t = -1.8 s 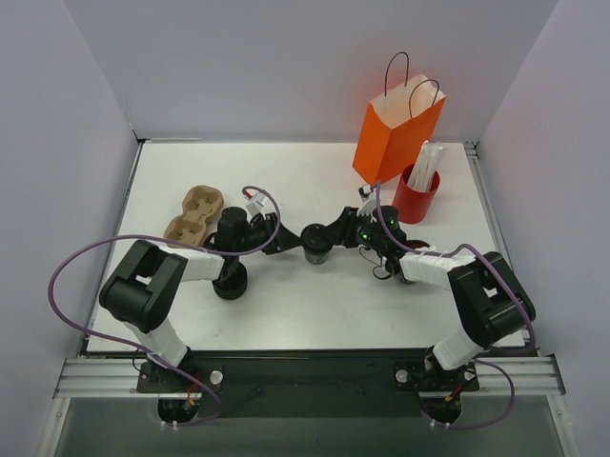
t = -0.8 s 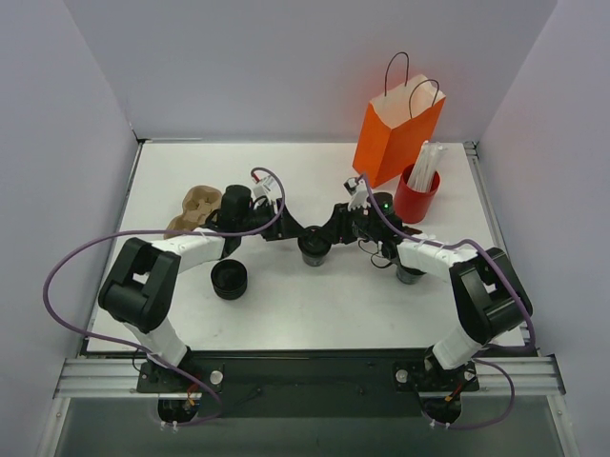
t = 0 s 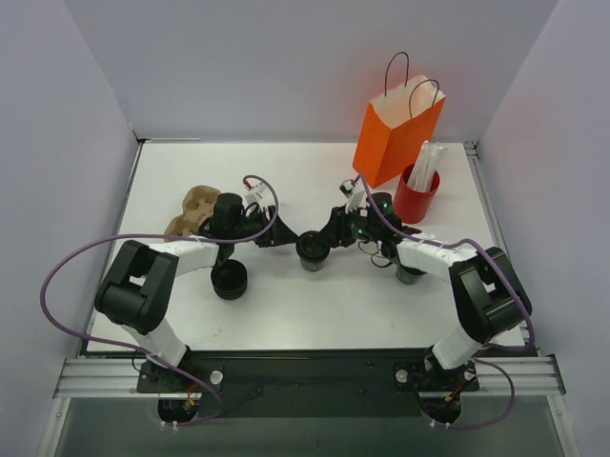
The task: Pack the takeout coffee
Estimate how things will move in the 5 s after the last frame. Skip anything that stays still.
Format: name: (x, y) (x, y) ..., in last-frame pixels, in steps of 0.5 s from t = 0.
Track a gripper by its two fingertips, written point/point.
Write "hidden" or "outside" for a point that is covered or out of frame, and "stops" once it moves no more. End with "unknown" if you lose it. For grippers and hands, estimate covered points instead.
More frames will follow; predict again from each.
dark translucent coffee cup: (313, 253) (313, 253) (314, 251) (315, 252) (309, 254) (308, 254) (310, 255) (315, 257) (327, 253) (339, 248) (347, 245)
black coffee lid: (313, 246) (313, 246) (314, 244) (315, 245) (309, 247) (308, 247) (310, 248) (315, 249) (311, 247) (304, 243) (295, 237)
robot's left gripper: (291, 239)/(300, 238) (292, 241)/(299, 241) (295, 239)/(301, 238) (293, 237)/(303, 235) (282, 239)/(297, 236) (288, 252)/(302, 249) (297, 251)/(309, 249) (300, 246)/(311, 244) (306, 247)/(316, 247) (290, 260)/(301, 259) (281, 256)/(294, 255)
robot's right gripper: (317, 239)/(321, 237) (317, 241)/(322, 239) (320, 241)/(325, 240) (321, 242)/(327, 241) (315, 243)/(321, 243) (315, 244)/(321, 245) (319, 246)/(325, 247) (323, 249)/(328, 251) (332, 255)/(341, 257) (346, 265)/(352, 266) (351, 249)/(362, 250)

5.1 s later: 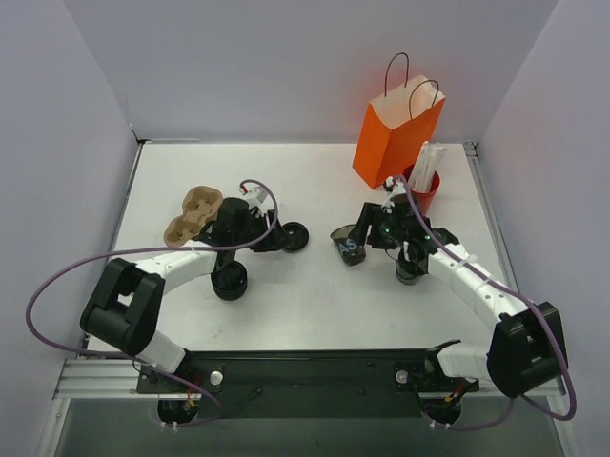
dark translucent coffee cup: (349, 245) (357, 244) (355, 241) (347, 244) (340, 251) (337, 248) (334, 244) (327, 237) (321, 252) hidden (312, 253)
robot's left gripper: (279, 242)/(293, 241) (319, 199)/(329, 203) (338, 213)/(343, 220) (337, 214)/(342, 222) (335, 228)/(339, 235) (324, 213)/(328, 221) (329, 234)/(330, 236) (339, 238)/(339, 238) (327, 257)/(328, 259) (320, 242)/(335, 260) (260, 197)/(280, 204)
robot's right gripper: (351, 235)/(366, 237) (357, 243)/(378, 243) (351, 248)/(367, 246) (345, 252)/(357, 249) (341, 259)/(352, 255) (338, 256)/(348, 252) (334, 255)/(344, 249) (359, 232)/(384, 226) (380, 236)/(407, 235) (377, 239)/(404, 238) (372, 241)/(398, 240)

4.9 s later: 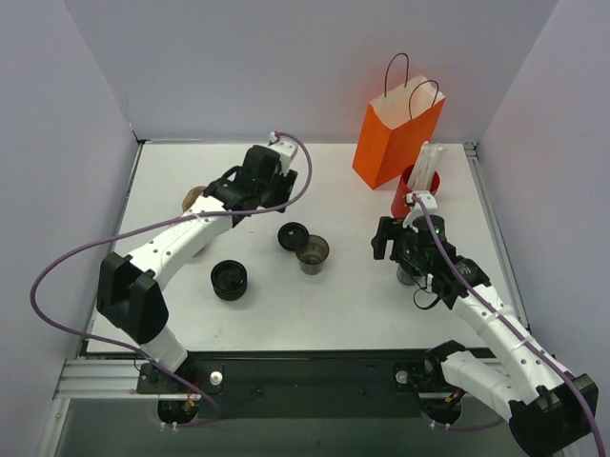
black coffee lid: (294, 236) (294, 236) (294, 235) (294, 230) (295, 205) (297, 227) (299, 242) (299, 249) (319, 221) (313, 225) (313, 222)
robot's left gripper: (267, 191)/(288, 200) (272, 224)/(289, 230) (278, 232)/(287, 235) (280, 231)/(283, 232) (285, 192)/(288, 193) (289, 225)/(291, 225) (290, 241)/(293, 242) (284, 220)/(295, 221) (252, 190)/(269, 193) (281, 227)/(294, 230) (290, 224)/(303, 218)
robot's right gripper: (374, 240)/(400, 239) (371, 240)/(396, 238) (371, 240)/(395, 238) (368, 241)/(391, 238) (338, 234)/(355, 222) (331, 248)/(338, 221) (310, 261)/(306, 239) (303, 256)/(302, 250) (325, 215)/(329, 213) (316, 221)/(318, 222) (316, 222)/(318, 224)

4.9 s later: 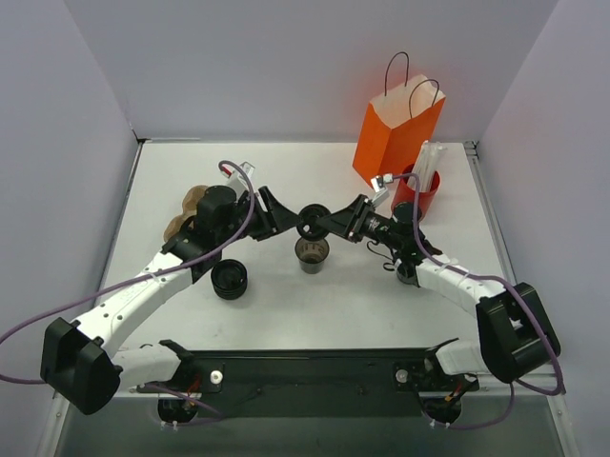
black coffee lid: (314, 222) (312, 222) (312, 226) (314, 230) (313, 236) (311, 241) (311, 245) stops
robot's left gripper: (289, 223)/(302, 218) (295, 227)/(302, 223) (297, 232)/(302, 229) (301, 236)/(301, 236) (296, 231)/(296, 231) (292, 239)/(292, 239) (300, 242)/(300, 242) (298, 243)/(299, 243) (294, 237)/(305, 240) (270, 228)/(289, 228) (285, 239)/(304, 240)
robot's right gripper: (317, 223)/(319, 224) (312, 224)/(315, 224) (313, 228)/(316, 228) (313, 234)/(316, 233) (326, 241)/(346, 240) (340, 240)/(364, 241) (345, 243)/(369, 245) (343, 244)/(367, 246) (337, 247)/(361, 248) (326, 242)/(347, 245) (319, 243)/(336, 245)

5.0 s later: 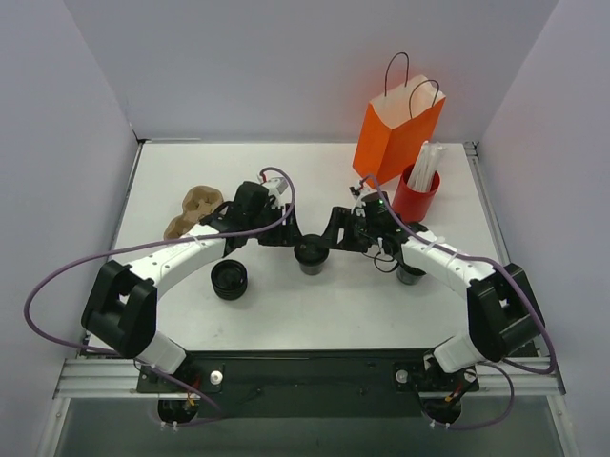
dark translucent coffee cup: (311, 256) (310, 255) (314, 251) (317, 248) (318, 247) (320, 246) (324, 245) (326, 244) (325, 244) (324, 250) (323, 251)
black coffee lid: (311, 249) (310, 247) (314, 244) (317, 241) (319, 240) (320, 239) (324, 237) (326, 237) (325, 237) (324, 243) (323, 244)
robot's left gripper: (285, 240)/(304, 241) (294, 244)/(308, 244) (301, 241)/(312, 241) (304, 238)/(313, 238) (305, 238)/(314, 238) (306, 237)/(315, 236) (311, 234)/(320, 234) (314, 232)/(322, 234) (312, 232)/(323, 234) (312, 246)/(323, 242) (310, 250)/(324, 244)
robot's right gripper: (319, 244)/(335, 246) (319, 243)/(326, 244) (323, 242)/(328, 242) (326, 239)/(330, 240) (326, 239)/(332, 242) (329, 232)/(336, 237) (330, 219)/(338, 223) (333, 231)/(342, 234) (333, 235)/(338, 237) (333, 239)/(338, 241) (331, 239)/(335, 241)

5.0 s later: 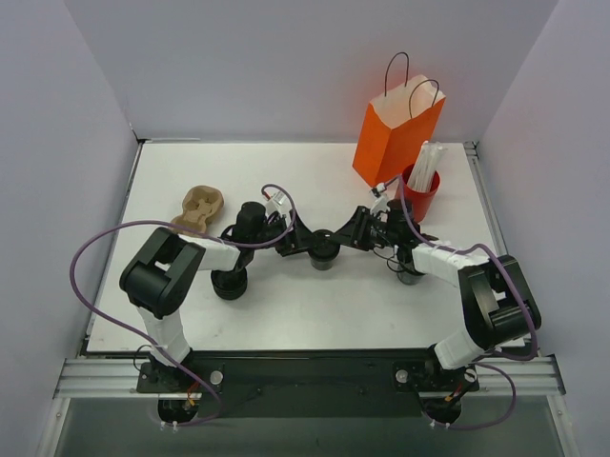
dark translucent coffee cup: (323, 251) (323, 249) (330, 248) (331, 248) (332, 248) (334, 248) stops
black coffee lid: (323, 244) (323, 242) (330, 242) (331, 242) (332, 241) (334, 241) stops
robot's left gripper: (310, 250)/(324, 244) (314, 244)/(324, 241) (318, 241)/(329, 240) (320, 241)/(330, 240) (320, 241)/(331, 240) (321, 241)/(331, 240) stops
robot's right gripper: (331, 239)/(335, 241) (332, 238)/(336, 239) (339, 237)/(347, 241) (342, 234)/(349, 239) (348, 232)/(353, 235) (349, 237)/(353, 240) (349, 239)/(351, 240) (348, 239)/(350, 240) (350, 243)/(354, 244) (349, 248)/(352, 250) (350, 250)/(351, 251)

